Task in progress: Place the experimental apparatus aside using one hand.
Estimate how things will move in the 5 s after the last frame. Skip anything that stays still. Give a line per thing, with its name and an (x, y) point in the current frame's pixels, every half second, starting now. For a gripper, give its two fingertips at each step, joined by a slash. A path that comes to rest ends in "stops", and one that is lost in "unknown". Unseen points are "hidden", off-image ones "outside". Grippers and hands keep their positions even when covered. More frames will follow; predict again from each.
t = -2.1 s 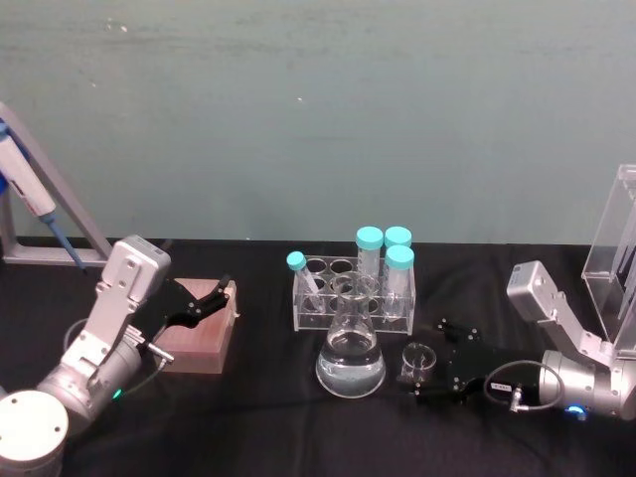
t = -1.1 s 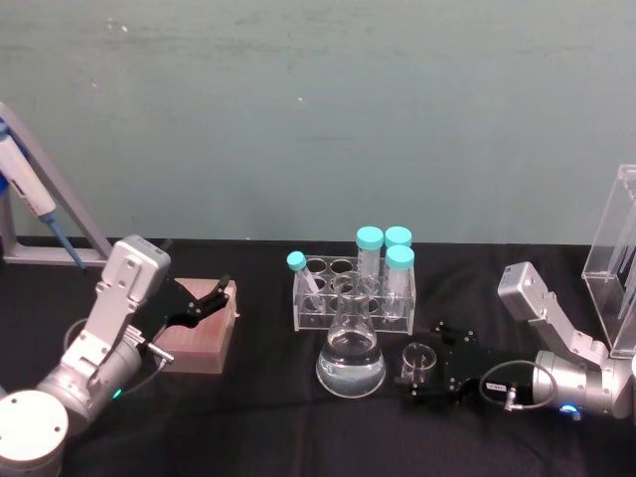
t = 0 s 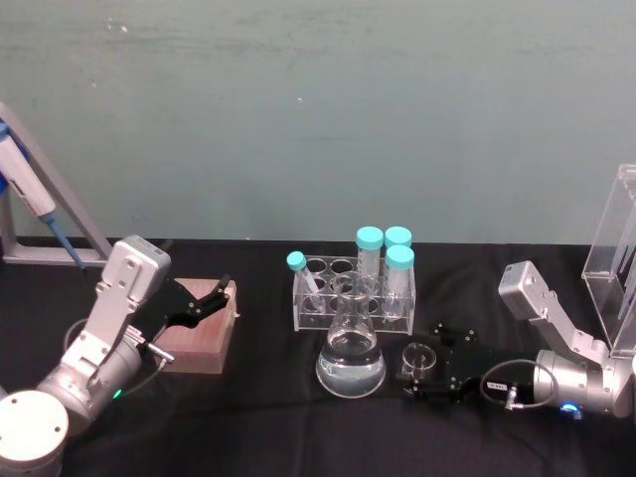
small glass beaker: (416, 367) (417, 364) (419, 361) (427, 352) (440, 334) (454, 318) (467, 304) (481, 290) (495, 280) (511, 274) (526, 270)
robot's right gripper: (401, 379)/(420, 335) (405, 368)/(415, 346) (405, 368)/(415, 345) (415, 360)/(426, 338) (426, 337)/(440, 318) (442, 319)/(458, 302) (456, 304)/(475, 289) (469, 288)/(490, 277) (482, 275)/(505, 266) (500, 268)/(524, 261) (515, 263)/(540, 258)

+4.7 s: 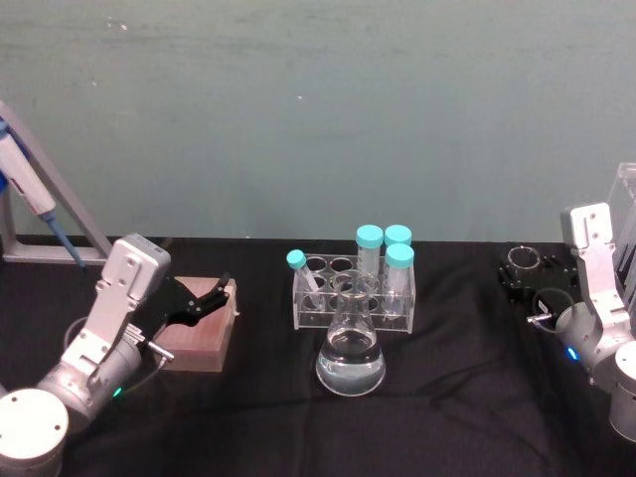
small glass beaker: (519, 270) (532, 270) (546, 266) (550, 267) (555, 268) (555, 269) (556, 271) (559, 280) stops
robot's right gripper: (507, 264)/(532, 258) (520, 263)/(547, 259) (535, 259)/(561, 256) (545, 260)/(571, 258) (545, 261)/(571, 258) (544, 261)/(571, 258) (544, 261)/(571, 258) (536, 262)/(579, 257) (530, 263)/(587, 257) (527, 263)/(584, 255) (512, 248)/(568, 232)

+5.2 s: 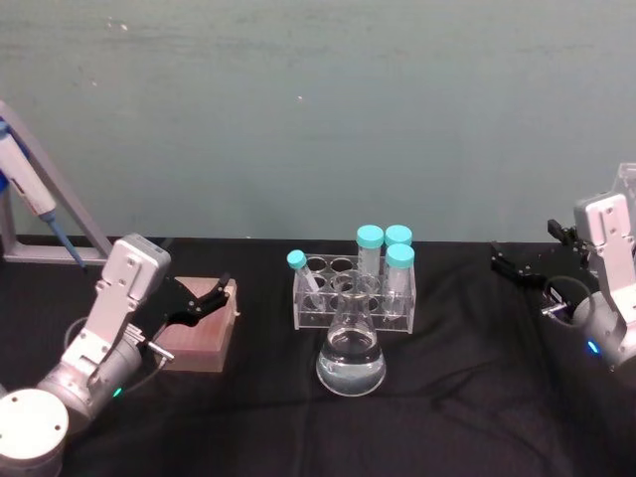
robot's right gripper: (500, 249)/(554, 229) (493, 256)/(546, 229) (469, 278)/(513, 244) (446, 295)/(483, 255) (415, 308)/(445, 264) (395, 314)/(422, 267) (376, 325)/(399, 274) (355, 324)/(378, 273) (343, 318)/(366, 268) (337, 313)/(360, 264) (333, 311)/(357, 262)

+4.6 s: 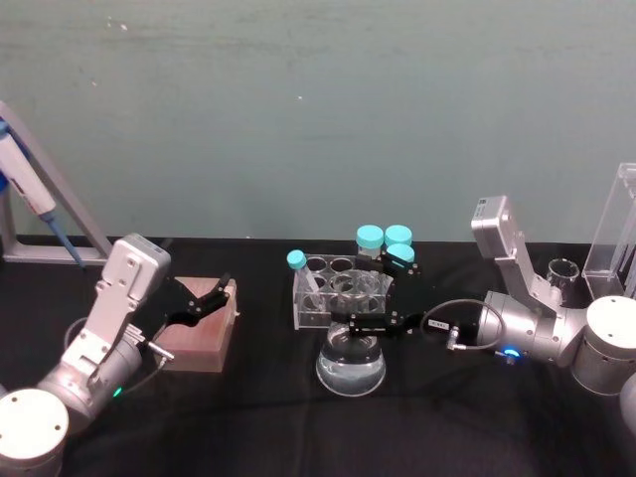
robot's right gripper: (336, 312)/(359, 263) (332, 312)/(355, 263) (330, 315)/(353, 267) (328, 320)/(352, 271) (327, 322)/(350, 274) (327, 324)/(350, 276) (326, 325)/(350, 277) (327, 322)/(349, 278) (332, 311)/(343, 288) stops

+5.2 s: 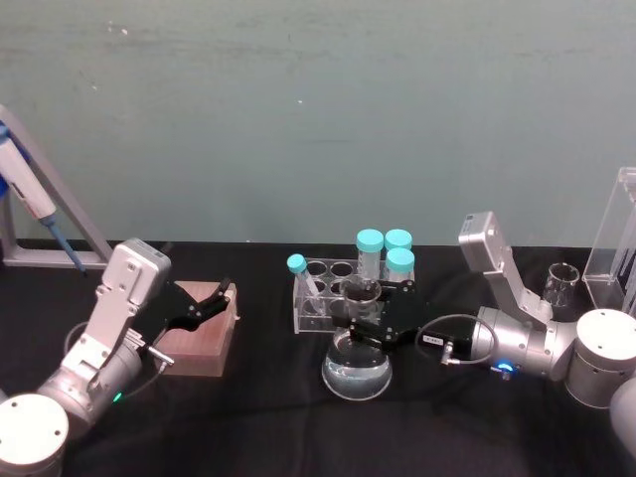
conical glass flask with liquid: (358, 346) (364, 343) (391, 337) (425, 330) (476, 320) (506, 308) (521, 305) (538, 298) (552, 299) (559, 298) (564, 302)
robot's right gripper: (337, 311)/(348, 289) (344, 307)/(355, 285) (365, 295)/(378, 274) (406, 292)/(421, 272) (463, 277)/(482, 262) (493, 264)/(514, 251) (509, 260)/(531, 248) (525, 258)/(548, 246) (539, 259)/(563, 247) (547, 259)/(571, 248) (552, 263)/(576, 252)

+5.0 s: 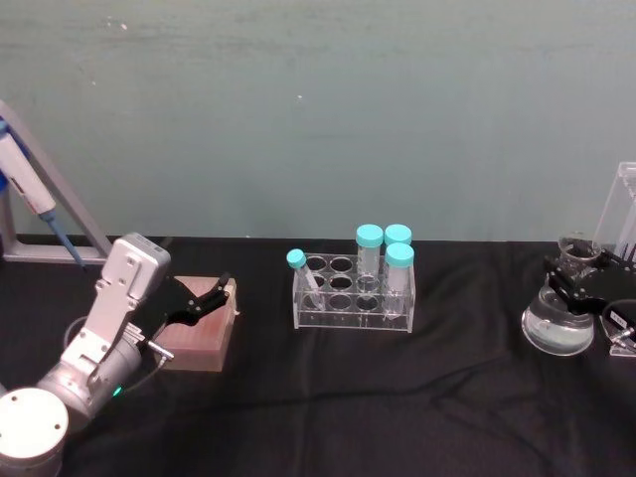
robot's right gripper: (552, 263)/(576, 252) (553, 265)/(577, 253) (552, 268)/(576, 257) (554, 271)/(578, 259) (554, 272)/(578, 261) (554, 272)/(578, 261) (550, 273)/(582, 258) (540, 279)/(593, 254) (540, 279)/(593, 255) (541, 279)/(594, 255) (543, 282)/(598, 257)

